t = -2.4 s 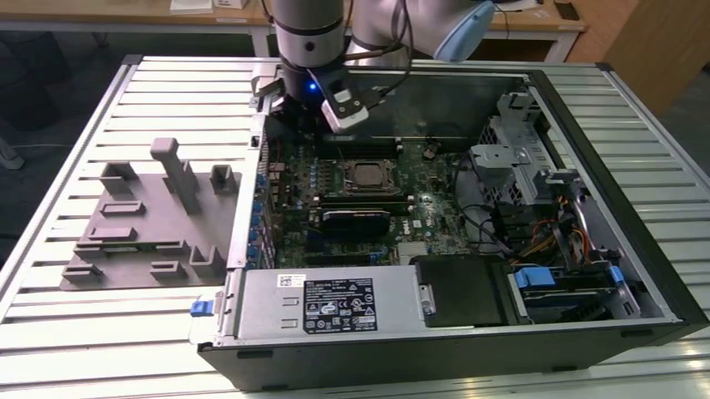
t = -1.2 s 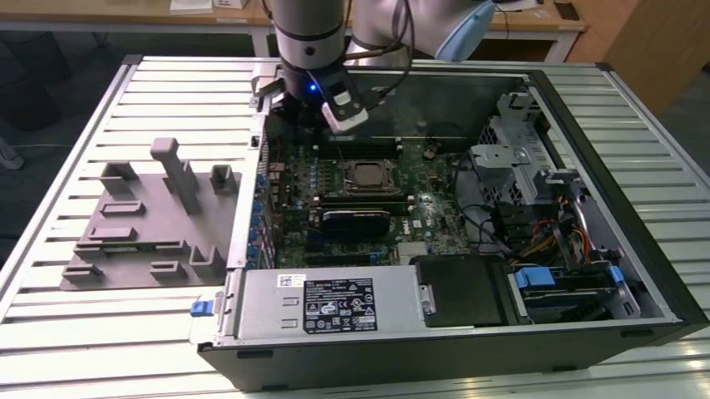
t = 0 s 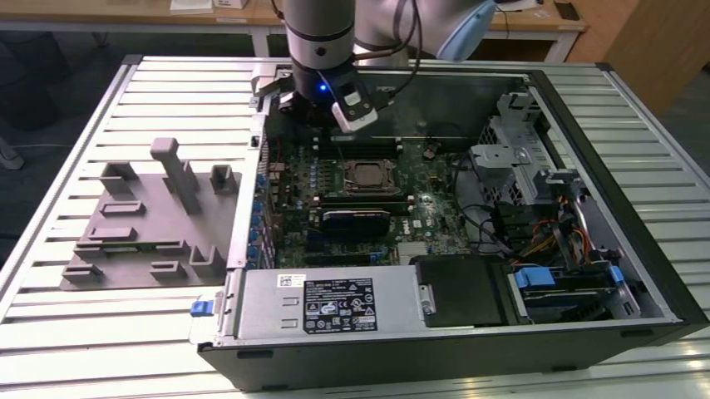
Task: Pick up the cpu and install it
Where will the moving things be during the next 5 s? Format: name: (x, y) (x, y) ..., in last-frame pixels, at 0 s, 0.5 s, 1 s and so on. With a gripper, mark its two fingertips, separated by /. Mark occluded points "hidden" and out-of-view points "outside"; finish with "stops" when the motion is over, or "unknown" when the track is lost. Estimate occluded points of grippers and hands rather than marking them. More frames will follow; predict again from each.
metal CPU socket lever: (335, 146) (342, 146) (349, 146) (362, 152) stops
gripper: (327, 138)/(327, 138) (336, 138)/(335, 138) (345, 138)/(345, 138) (348, 138)/(348, 138) (349, 138)/(348, 138) (349, 138)/(349, 138) (350, 139)/(350, 139) (351, 140)/(351, 140) (353, 140)/(353, 140) stops

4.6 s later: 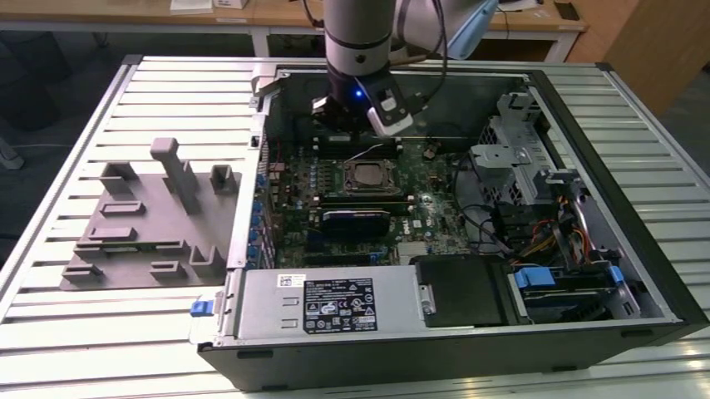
gripper: (355, 142)/(355, 142) (358, 143)/(357, 143) (360, 145)/(360, 145) (363, 146)/(362, 146) (365, 147)/(365, 147) (367, 148)/(366, 148) stops

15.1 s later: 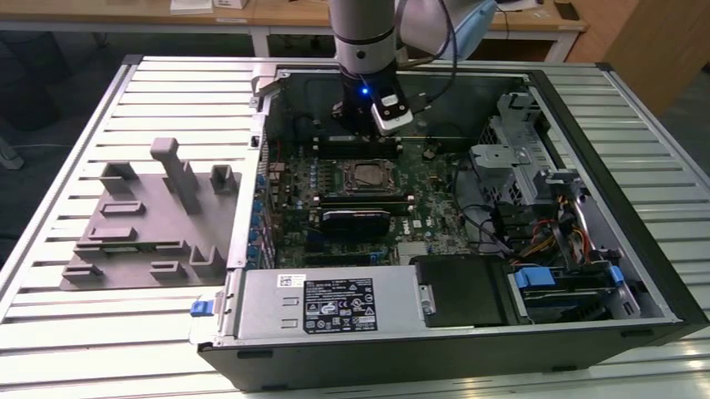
gripper: (376, 149)/(376, 149) (376, 149)/(376, 149) (376, 150)/(376, 150) (377, 153)/(376, 153) (377, 157)/(377, 157) (378, 159)/(377, 159) (376, 160)/(376, 160) (369, 162)/(368, 162) (368, 162)/(368, 162) (369, 158)/(368, 158) (369, 154)/(369, 154)

